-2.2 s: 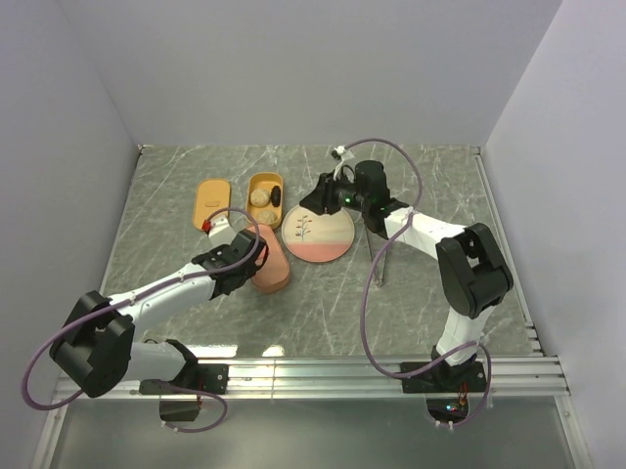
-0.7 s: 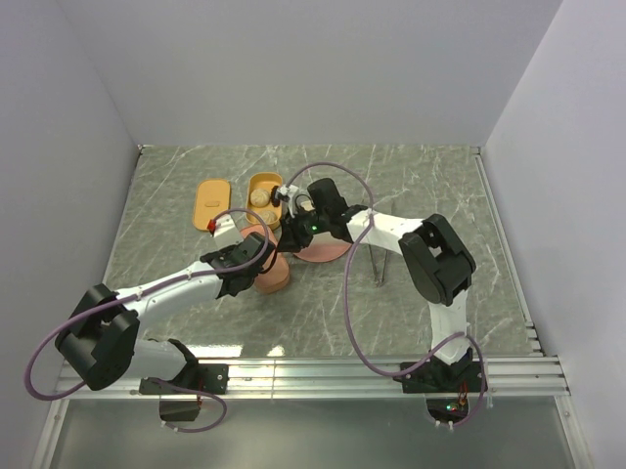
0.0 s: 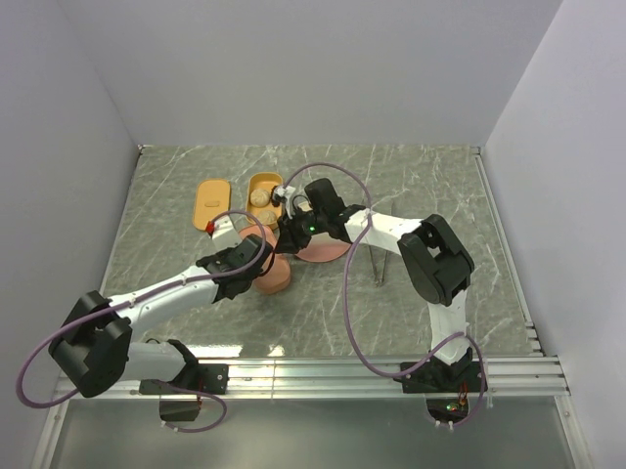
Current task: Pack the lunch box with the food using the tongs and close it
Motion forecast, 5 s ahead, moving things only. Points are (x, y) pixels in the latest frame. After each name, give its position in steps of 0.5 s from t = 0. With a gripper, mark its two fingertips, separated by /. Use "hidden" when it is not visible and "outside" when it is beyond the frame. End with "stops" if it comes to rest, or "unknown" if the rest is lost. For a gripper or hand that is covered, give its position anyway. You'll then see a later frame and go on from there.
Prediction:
robot's left gripper: (246, 266)/(247, 266) (244, 269)/(250, 266) (231, 258)/(242, 252) (186, 234)/(200, 223) (177, 182)/(197, 174) (185, 210)/(198, 206) (185, 206)/(194, 203) (193, 203)/(201, 201) (195, 201)/(195, 201) (192, 208)/(192, 208) (191, 195)/(191, 195)
robot's right gripper: (274, 252)/(278, 246) (274, 252)/(278, 246) (273, 249)/(277, 243) (279, 231)/(284, 226) (282, 217)/(288, 213) (292, 211)/(297, 206) (292, 211)/(297, 206) (292, 211)/(297, 207) (292, 212)/(297, 208) stops

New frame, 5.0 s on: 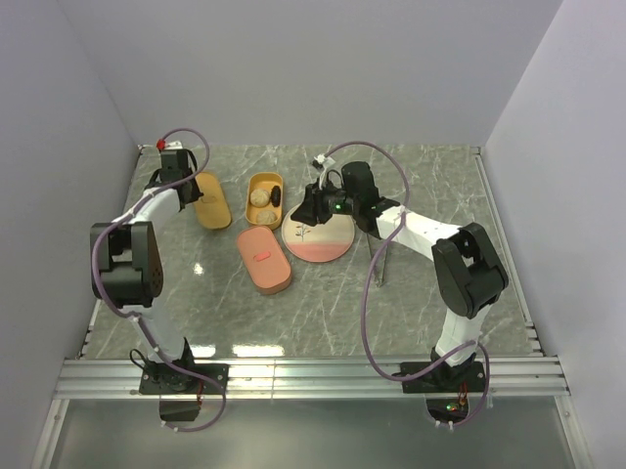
orange lunch box lid: (211, 200) (209, 206) (209, 208) (210, 209) (210, 209) (210, 209) (215, 217) (213, 207) (232, 190) (253, 190) (253, 195)
robot's left gripper: (191, 196)/(191, 196) (199, 186)/(199, 186) (188, 213)/(202, 206) (193, 223)/(200, 219) (194, 222)/(198, 220) (196, 221)/(196, 221) (198, 226)/(198, 226) (194, 215)/(194, 215) (212, 196)/(212, 196) (235, 190)/(235, 190) (242, 192)/(242, 192)
robot's right gripper: (292, 217)/(297, 213) (291, 218)/(297, 214) (289, 217)/(294, 213) (288, 220)/(293, 216) (288, 220)/(293, 216) (288, 220)/(293, 216) (288, 220)/(293, 216) (288, 221)/(293, 217) (298, 213)/(304, 210) (304, 209)/(310, 207) (305, 210)/(311, 208)

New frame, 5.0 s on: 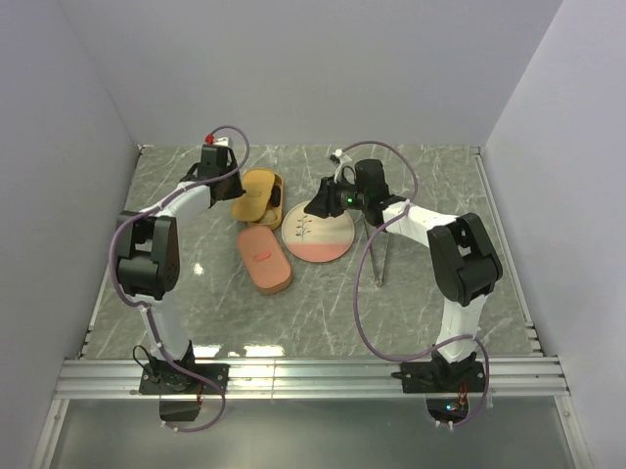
robot's left gripper: (242, 192)/(242, 192) (232, 191)/(238, 190) (220, 191)/(237, 187) (225, 201)/(235, 199) (231, 200)/(237, 199) (232, 204)/(237, 203) (230, 201)/(237, 200) (222, 187)/(236, 184) (217, 186)/(235, 180) (222, 195)/(238, 189) (230, 198)/(245, 192)
robot's right gripper: (305, 210)/(311, 208) (305, 210)/(310, 208) (305, 210)/(310, 208) (304, 210)/(310, 208) (304, 210)/(310, 208) (304, 210)/(310, 208) (303, 210)/(309, 208) (287, 203)/(292, 203) (263, 199)/(269, 199) (264, 209)/(272, 209) (263, 207)/(271, 208)

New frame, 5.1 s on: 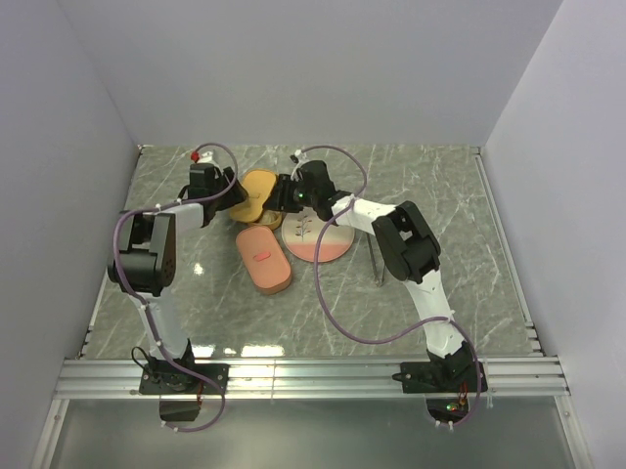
orange lunch box lid: (253, 195) (258, 195) (260, 195) (264, 196) stops
robot's left gripper: (231, 199)/(247, 193) (241, 201)/(256, 196) (246, 203)/(262, 199) (249, 202)/(265, 197) (249, 201)/(266, 197) (246, 201)/(265, 197) (244, 202)/(263, 198) (237, 205)/(257, 200) (236, 205)/(255, 200) stops
robot's right gripper: (263, 207)/(271, 208) (264, 206)/(272, 207) (269, 202)/(276, 203) (272, 205)/(279, 206) (273, 205)/(280, 206) (275, 201)/(282, 202) (274, 195)/(281, 196) (282, 204)/(289, 205) (288, 199)/(292, 199) (290, 202)/(290, 202) (285, 210)/(285, 210)

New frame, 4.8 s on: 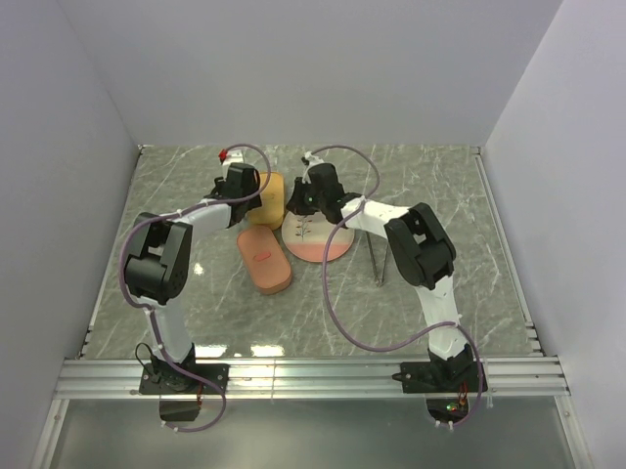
robot's left gripper: (234, 202)/(252, 198) (233, 201)/(251, 197) (234, 198)/(252, 194) (234, 195)/(252, 191) (236, 194)/(254, 191) (237, 195)/(255, 191) (238, 195)/(256, 191) (239, 194)/(256, 191) (229, 185)/(249, 180) (200, 185)/(231, 173) (188, 190)/(220, 176)
robot's right gripper: (287, 208)/(287, 208) (283, 215)/(283, 215) (286, 217)/(286, 217) (286, 213)/(286, 213) (276, 217)/(276, 216) (270, 222)/(270, 222) (268, 221)/(268, 220) (268, 220)/(268, 220) (265, 212)/(271, 209) (333, 202)/(346, 199) (402, 213)/(420, 217)

